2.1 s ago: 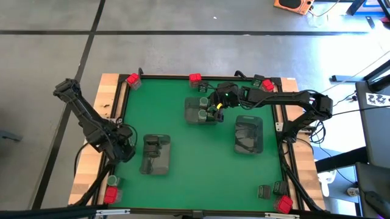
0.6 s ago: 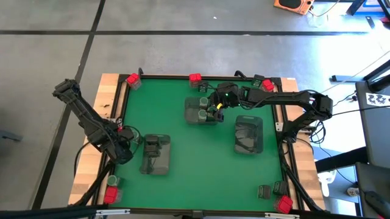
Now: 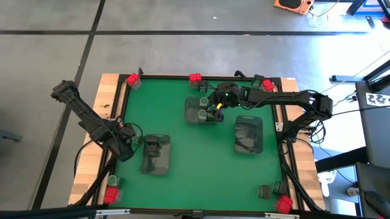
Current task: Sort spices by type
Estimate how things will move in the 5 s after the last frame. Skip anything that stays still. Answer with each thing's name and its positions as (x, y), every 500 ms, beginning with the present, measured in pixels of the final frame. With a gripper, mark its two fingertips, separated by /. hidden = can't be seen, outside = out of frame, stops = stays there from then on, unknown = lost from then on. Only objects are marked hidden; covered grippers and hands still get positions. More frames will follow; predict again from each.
green-lidded spice jar: (133, 141) hidden hidden hidden hidden (139, 149) (136, 158) hidden hidden hidden hidden
robot's left gripper: (125, 139)/(129, 146) (131, 130)/(138, 136) (132, 131)/(139, 137) (134, 132)/(141, 138) (134, 131)/(142, 138) (132, 130)/(140, 138) (135, 137)/(139, 148) (132, 147)/(132, 159) (132, 150)/(131, 162) (135, 153)/(134, 161) (133, 150)/(133, 158)

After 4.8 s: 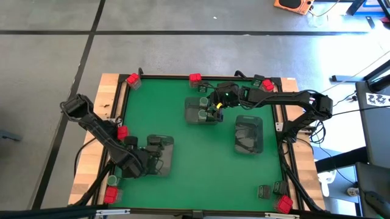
green-lidded spice jar: hidden hidden hidden (153, 136) (169, 140) (184, 143) (197, 145) (199, 146) (201, 147) (202, 148) (204, 148)
robot's left gripper: (134, 153)/(134, 161) (130, 147)/(129, 155) (130, 138)/(131, 146) (153, 132)/(153, 140) (180, 133)/(178, 142) (197, 143)/(192, 148) (203, 144)/(197, 147) (205, 145)/(199, 147) (206, 146)/(200, 148) (208, 148)/(201, 149) (204, 149)/(197, 150)
robot's right gripper: (205, 111)/(207, 98) (205, 110)/(208, 98) (208, 112)/(211, 99) (214, 136)/(215, 123) (224, 151)/(225, 138) (218, 161)/(220, 148) (208, 157)/(212, 144) (202, 160)/(205, 148) (203, 160)/(207, 149) (203, 158)/(205, 150) (205, 156)/(208, 149)

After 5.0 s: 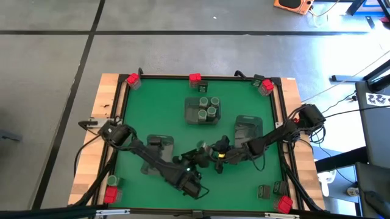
green-lidded spice jar: (204, 148) (205, 146) (204, 145) (203, 146) (202, 148) (201, 149) (197, 140) (194, 131) (192, 123) (193, 117) (194, 110)
robot's left gripper: (204, 149)/(197, 150) (185, 141)/(185, 148) (182, 140)/(183, 148) (194, 138)/(195, 150) (201, 142)/(202, 155) (203, 143)/(204, 153) (204, 143)/(204, 152) (198, 135)/(199, 144) (191, 110)/(195, 118) (188, 99)/(193, 105) (191, 97)/(197, 102)

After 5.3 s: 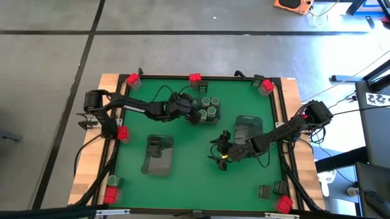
robot's left gripper: (193, 100)/(199, 105) (193, 101)/(198, 106) (192, 101)/(199, 107) (190, 101)/(196, 110) (184, 128)/(187, 139) (178, 148)/(178, 160) (172, 156)/(172, 169) (161, 155)/(162, 167) (137, 141)/(143, 150) (124, 132)/(135, 137) (122, 131)/(132, 135)

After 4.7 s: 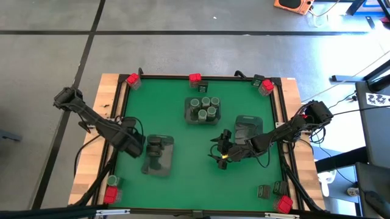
robot's left gripper: (123, 130)/(133, 135) (121, 131)/(132, 136) (122, 132)/(132, 137) (123, 133)/(133, 139) (127, 135)/(137, 141) (128, 136)/(138, 142) (130, 135)/(139, 141) (125, 132)/(136, 136) (126, 135)/(137, 138) (127, 138)/(138, 141) (130, 138)/(138, 140)

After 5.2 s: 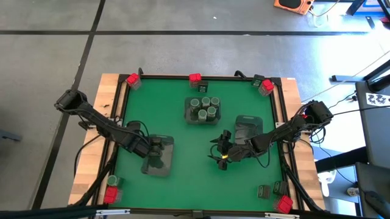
red-lidded spice jar: hidden hidden hidden (158, 126) (180, 132) (195, 150) (200, 159) (200, 158) (201, 157) stops
robot's left gripper: (131, 137)/(138, 139) (130, 136)/(138, 139) (131, 132)/(138, 135) (160, 123)/(165, 130) (181, 131)/(184, 139) (199, 149)/(201, 157) (202, 154)/(203, 162) (201, 153)/(202, 162) (202, 152)/(203, 160) (202, 151)/(204, 159) (200, 148)/(201, 160)
robot's right gripper: (208, 156)/(210, 142) (208, 156)/(210, 142) (208, 156)/(210, 142) (209, 154)/(212, 140) (216, 149)/(220, 135) (219, 151)/(222, 137) stops

